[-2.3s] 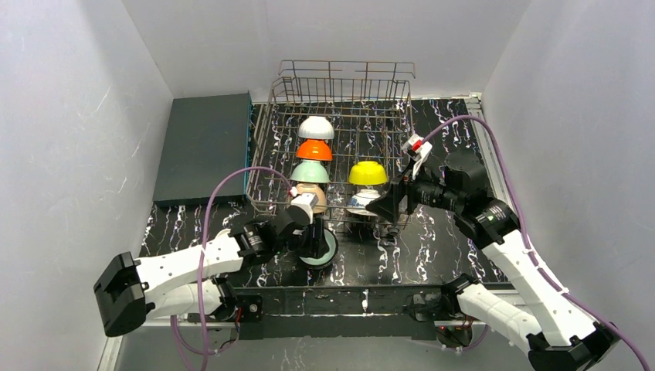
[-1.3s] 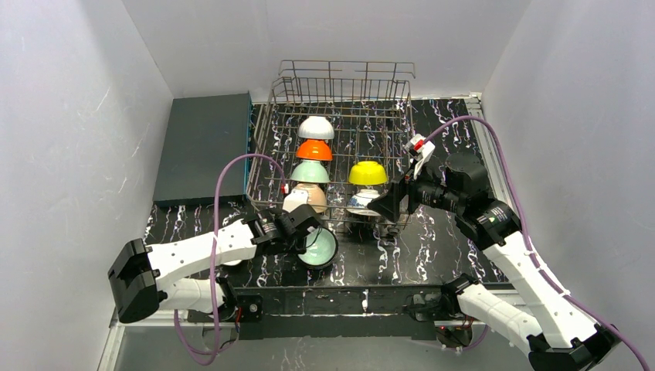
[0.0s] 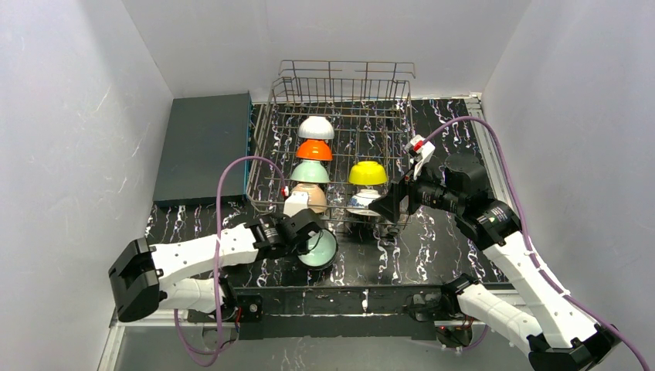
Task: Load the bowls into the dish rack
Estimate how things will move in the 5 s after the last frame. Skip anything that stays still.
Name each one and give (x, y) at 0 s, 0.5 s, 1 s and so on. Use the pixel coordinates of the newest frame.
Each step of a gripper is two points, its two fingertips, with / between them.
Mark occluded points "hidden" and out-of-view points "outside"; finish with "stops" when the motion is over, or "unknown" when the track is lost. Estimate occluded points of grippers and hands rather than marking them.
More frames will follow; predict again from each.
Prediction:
pale green bowl: (317, 247) (326, 248) stops
dark bowl with brown interior: (317, 250) (326, 250) stops
robot's left gripper: (297, 244)/(304, 244) (311, 242)/(314, 242) (310, 242)/(312, 242) (303, 244)/(304, 244) (301, 251)/(315, 251) (312, 248)/(319, 249) (310, 249)/(319, 250) (316, 251)/(327, 252) (320, 248)/(333, 249) (300, 241)/(317, 242) (305, 244)/(317, 245)
robot's right gripper: (369, 203)/(386, 187) (369, 203)/(386, 187) (369, 203)/(386, 187) (369, 203)/(386, 187) (368, 203)/(386, 187) (368, 203)/(386, 187) (368, 203)/(386, 187) (369, 203)/(386, 187) (369, 203)/(386, 187) (363, 223)/(374, 208) (353, 261)/(360, 248)

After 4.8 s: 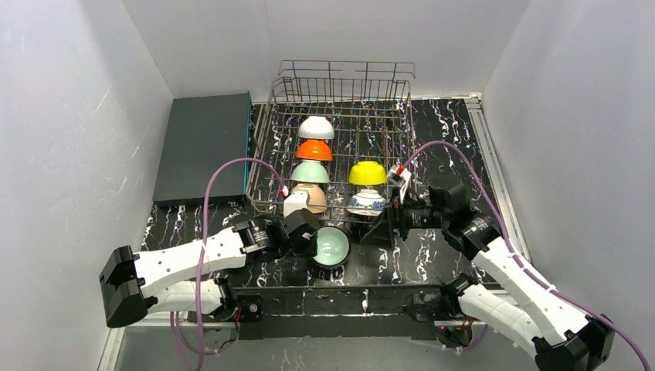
robot's left gripper: (300, 243)/(315, 244) (308, 245)/(318, 245) (310, 245)/(323, 246) (305, 243)/(319, 244) (308, 244)/(321, 245) (305, 244)/(318, 245) (309, 250)/(321, 252) (326, 248)/(337, 250) (333, 248)/(343, 249) (327, 251)/(340, 253) (309, 246)/(326, 248)
robot's right gripper: (360, 240)/(368, 226) (354, 259)/(361, 250) (357, 248)/(366, 243) (353, 243)/(364, 238) (352, 243)/(362, 238) (350, 243)/(360, 239) (346, 244)/(355, 239) (341, 246)/(351, 239) (342, 249)/(352, 241) (353, 255)/(358, 252) (351, 251)/(352, 250)

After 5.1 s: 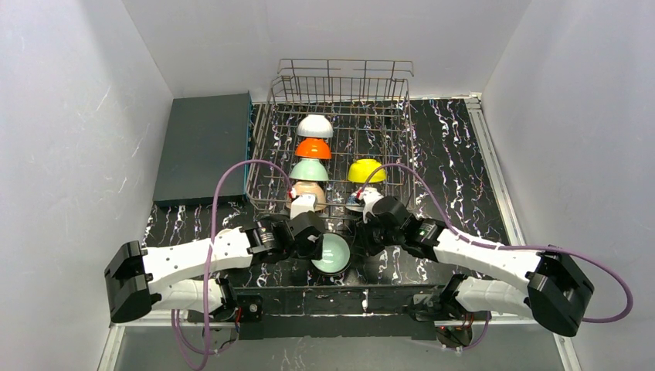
pale green bowl: (331, 253) (331, 253) (330, 252) (328, 252) (325, 252) (322, 253) (320, 256) (315, 258) (315, 257) (312, 255) (302, 243)
dark bowl with brown interior: (331, 255) (331, 255) (330, 255) (329, 256) (327, 257) (325, 259) (323, 263) (321, 265) (321, 267) (319, 275) (318, 276)
robot's left gripper: (303, 246)/(321, 248) (294, 253)/(311, 254) (301, 249)/(314, 248) (298, 252)/(310, 250) (294, 253)/(306, 251) (291, 255)/(303, 252) (288, 257)/(300, 254) (296, 251)/(311, 248) (300, 258)/(304, 258) (296, 252)/(298, 252) (283, 238)/(286, 238)
robot's right gripper: (351, 251)/(352, 250) (350, 257)/(354, 253) (342, 265)/(347, 258) (327, 276)/(334, 264) (315, 265)/(315, 265) (313, 269)/(313, 269) (312, 272)/(312, 272) (309, 275)/(309, 275) (309, 275)/(309, 275) (307, 275)/(316, 258) (311, 246)/(327, 228)

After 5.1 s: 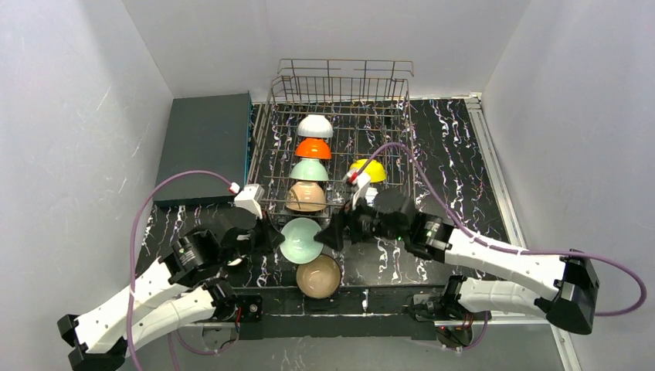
pale green bowl: (301, 241) (298, 226) (310, 209) (318, 199) (320, 196) (318, 197) (319, 201) (323, 201) (325, 196) stops
robot's left gripper: (282, 236)/(284, 236) (278, 219)/(280, 219) (290, 201)/(292, 201) (300, 191)/(302, 192) (299, 187)/(302, 187) (299, 181)/(301, 182) (301, 186)/(303, 186) (305, 185)/(308, 185) stops
robot's right gripper: (314, 236)/(331, 220) (332, 191)/(341, 186) (330, 195)/(335, 191) (327, 197)/(329, 196) (329, 197)/(328, 197) (330, 198)/(330, 199) (328, 199)/(329, 199) (328, 200)/(330, 204) (329, 195)/(326, 201) stops

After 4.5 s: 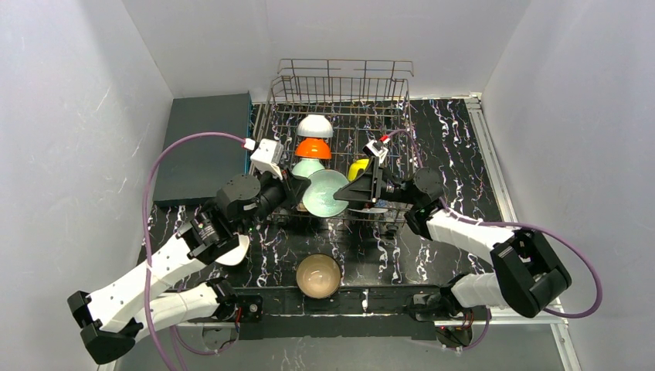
pale green bowl: (325, 193) (323, 194) (323, 193) (340, 163) (352, 134) (361, 125) (366, 127) (368, 131) stops
robot's left gripper: (307, 178)/(309, 178) (306, 180)/(308, 181) (299, 182)/(319, 187) (298, 172)/(323, 179) (295, 158)/(315, 158) (293, 155)/(313, 159) (295, 162)/(316, 166) (298, 164)/(318, 169) stops
robot's right gripper: (333, 194)/(328, 200) (332, 195)/(330, 199) (328, 193)/(333, 195) (343, 165)/(353, 164) (350, 140)/(364, 130) (359, 135)/(370, 117) (374, 141)/(375, 120) (375, 146)/(374, 126) (375, 151)/(372, 132) (374, 149)/(372, 130) (373, 147)/(371, 126)

